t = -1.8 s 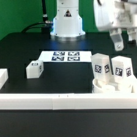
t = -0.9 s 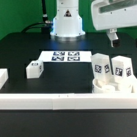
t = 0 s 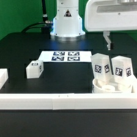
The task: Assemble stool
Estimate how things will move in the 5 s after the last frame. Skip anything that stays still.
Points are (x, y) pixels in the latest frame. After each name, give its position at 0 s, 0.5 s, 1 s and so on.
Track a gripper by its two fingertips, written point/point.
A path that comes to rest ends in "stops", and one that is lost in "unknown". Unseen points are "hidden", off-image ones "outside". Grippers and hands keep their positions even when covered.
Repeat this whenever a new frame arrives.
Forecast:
white tagged stool leg: (102, 68) (102, 68) (102, 68) (102, 68) (102, 68) (102, 68) (102, 68) (102, 68) (103, 68) (103, 68) (105, 67)
white tagged stool leg: (122, 71) (122, 71) (122, 71) (122, 71) (122, 71) (122, 71) (123, 71) (124, 71) (126, 71) (126, 72) (127, 72)
gripper: (115, 50)/outside (116, 51)/outside (117, 53)/(136, 50) (120, 57)/(136, 53) (119, 63)/(135, 59) (122, 62)/(131, 60) (121, 62)/(131, 60) (121, 61)/(134, 61) (120, 60)/(134, 62) (122, 60)/(133, 62) (123, 60)/(129, 62)

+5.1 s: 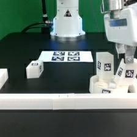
round white stool seat: (109, 86) (111, 86) (110, 82) (109, 86) stops
white tagged stool leg: (105, 67) (106, 67) (110, 62) (101, 67) stops
gripper: (124, 61)/(128, 63) (127, 60)/(127, 63) (132, 60)/(127, 62) (130, 53)/(122, 54) (118, 37)/(110, 36) (117, 38)/(109, 37) (77, 42)/(73, 40) (74, 43)/(76, 40) (66, 41)/(80, 40) (58, 44)/(81, 44) (54, 45)/(80, 46)

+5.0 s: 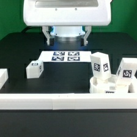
gripper: (54, 45)/(80, 46) (26, 49)/(52, 51) (20, 51)/(45, 53) (10, 59)/(33, 62) (15, 62)/(37, 62) (18, 64)/(40, 63) (17, 64)/(38, 64) (24, 60)/(44, 60) (24, 66)/(45, 67) (28, 70)/(46, 71) (32, 70)/(42, 71)

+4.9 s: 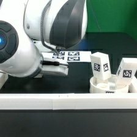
white tagged stool leg: (37, 69) (39, 61) (44, 52) (51, 52) (55, 55) (59, 57) (63, 56) (82, 54) (91, 55) (100, 57) (104, 57)
gripper: (32, 70)/(42, 71) (32, 64)/(42, 65) (39, 52)/(50, 54) (40, 55)/(52, 57) (50, 54)/(62, 55) (52, 55)/(64, 56) (57, 52)/(69, 53) (71, 49)/(85, 48) (74, 49)/(88, 48) (101, 53)/(115, 51) (98, 54)/(112, 52)

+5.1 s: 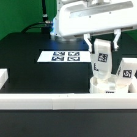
white tagged stool leg: (103, 57) (100, 64) (100, 67) (105, 67) (103, 68) (102, 70) (100, 71) (98, 72) stops
gripper: (96, 53)/(110, 51) (93, 59)/(107, 58) (94, 62)/(108, 61) (98, 62)/(112, 61) (97, 64)/(111, 62) (96, 66)/(109, 65) (95, 67)/(109, 66) (85, 65)/(113, 63) (82, 58)/(111, 55) (83, 60)/(111, 57) (85, 61)/(112, 57)

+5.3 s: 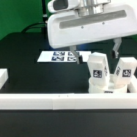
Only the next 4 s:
round white stool seat: (108, 86) (108, 86) (108, 86) (108, 86) (107, 86) (110, 87) (112, 87) stops
white tagged stool leg: (99, 67) (99, 67) (99, 67) (99, 67) (98, 67) (99, 68) (99, 71) (98, 73) (98, 75)
white tagged stool leg: (125, 72) (125, 72) (125, 72) (125, 72) (124, 72) (127, 72) (127, 70) (120, 68) (116, 67)
white tagged stool leg: (98, 72) (98, 72) (98, 72) (98, 72) (99, 72) (104, 73) (113, 73) (122, 73) (125, 73)
gripper: (83, 63)/(110, 58) (82, 64)/(106, 59) (92, 67)/(109, 58) (92, 67)/(103, 58) (94, 65)/(100, 60) (97, 64)/(109, 61) (105, 64)/(120, 63) (118, 63)/(132, 64) (123, 63)/(134, 65)

